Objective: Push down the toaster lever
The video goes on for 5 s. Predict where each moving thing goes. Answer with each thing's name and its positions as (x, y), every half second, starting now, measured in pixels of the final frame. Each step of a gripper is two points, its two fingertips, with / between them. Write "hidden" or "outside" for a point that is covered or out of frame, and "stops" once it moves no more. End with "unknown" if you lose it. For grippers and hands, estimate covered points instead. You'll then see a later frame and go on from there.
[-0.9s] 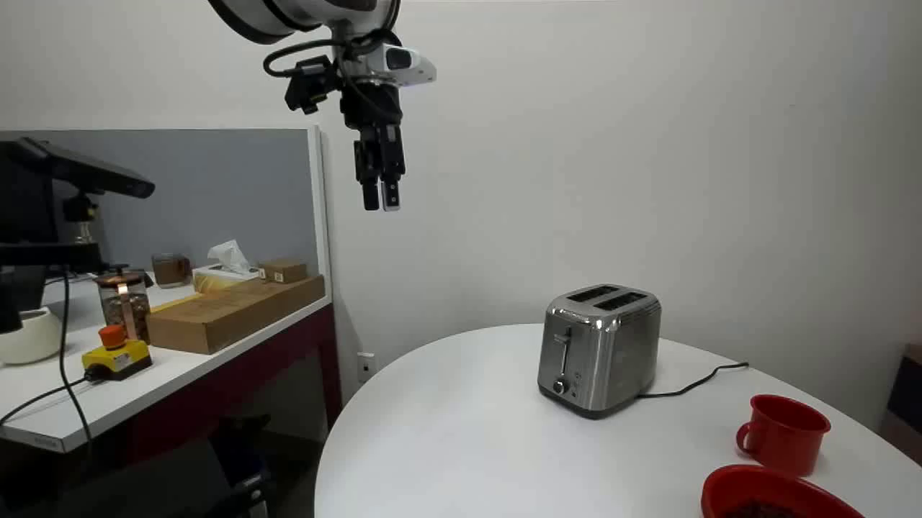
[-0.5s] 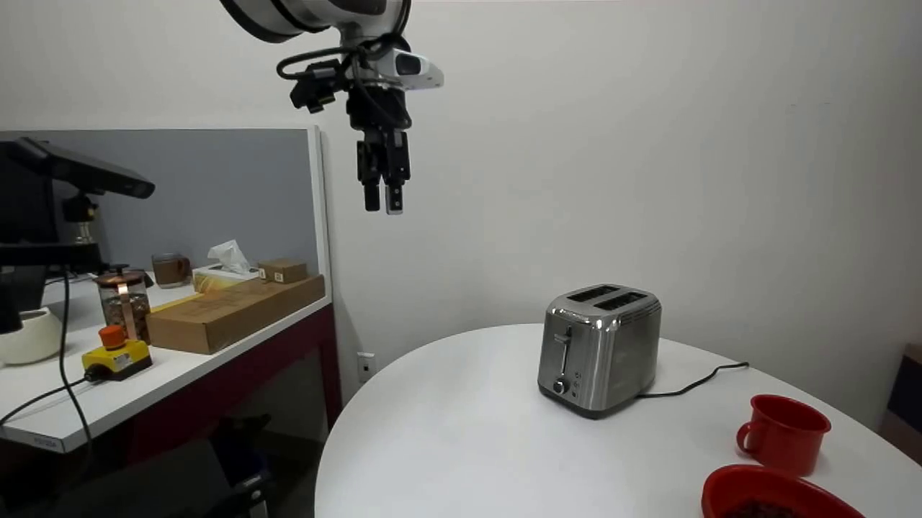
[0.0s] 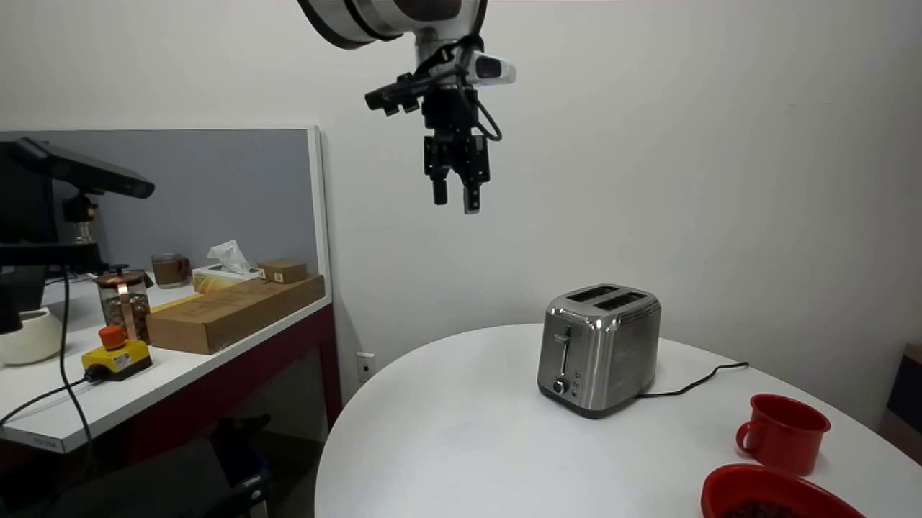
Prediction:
toaster lever: (560, 338) (560, 338) (560, 338) (560, 338) (560, 338) (560, 338) (560, 339) (560, 351) (559, 364) stops
gripper: (473, 214)/(444, 205) (525, 235)/(493, 227) (551, 256)/(536, 253) (559, 281)/(558, 281) (558, 304)/(557, 304) (559, 323)/(559, 322) (559, 333)/(558, 333) (561, 349)/(560, 349) (556, 373)/(555, 372) (552, 409)/(552, 408) (542, 370)/(523, 360)

